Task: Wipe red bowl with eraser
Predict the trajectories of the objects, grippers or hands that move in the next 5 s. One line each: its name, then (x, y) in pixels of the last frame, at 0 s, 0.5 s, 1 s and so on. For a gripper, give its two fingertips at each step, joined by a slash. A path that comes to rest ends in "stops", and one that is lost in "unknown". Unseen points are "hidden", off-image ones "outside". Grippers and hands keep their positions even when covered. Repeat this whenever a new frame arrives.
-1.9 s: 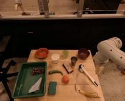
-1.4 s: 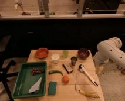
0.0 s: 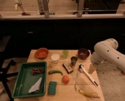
robot's right gripper: (90, 73)/(91, 59) (83, 72)/(88, 60) (80, 71)/(86, 61) (80, 71)/(86, 61) (78, 70)/(87, 63) (72, 70)/(82, 64) (68, 70)/(79, 65) (66, 70)/(77, 66) (63, 71)/(74, 66) (63, 72)/(72, 65) (64, 73)/(72, 65)

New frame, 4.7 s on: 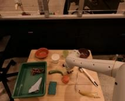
whiteboard eraser: (68, 68) (68, 68) (68, 68) (68, 68) (68, 69) (68, 68) (69, 67) (68, 65) (65, 60) (60, 55) (59, 54)
robot's right gripper: (63, 72)/(72, 65) (64, 73)/(72, 66) (64, 74)/(71, 65) (64, 74)/(70, 65) (66, 71)/(69, 67) (69, 68)/(69, 68) (70, 67)/(70, 67) (70, 65)/(71, 65) (68, 60)/(68, 59) (62, 55)/(62, 54) (61, 55)/(62, 54)

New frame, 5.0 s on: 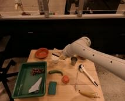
whiteboard eraser: (59, 54) (59, 54) (54, 51) (52, 49) (49, 49) (47, 49) (46, 50) (46, 51) (45, 51) (45, 52) (45, 52)
robot's right gripper: (61, 55)/(62, 54) (61, 54)/(61, 53) (56, 51)/(57, 50) (54, 49)/(54, 48) (51, 49)/(51, 48) (48, 49)/(48, 48) (47, 50)/(47, 49) (47, 50)/(47, 50) (46, 51)/(46, 50) (46, 51)/(46, 50) (46, 52)/(46, 52)

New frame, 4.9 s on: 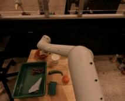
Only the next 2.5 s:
whiteboard eraser: (45, 52) (45, 52) (42, 53) (43, 52) (43, 52) (44, 51)
robot's right gripper: (46, 52)/(46, 51) (46, 52)/(46, 52) (43, 51)/(43, 50) (44, 52)/(44, 51) (47, 51)/(47, 50) (46, 50)/(45, 49)

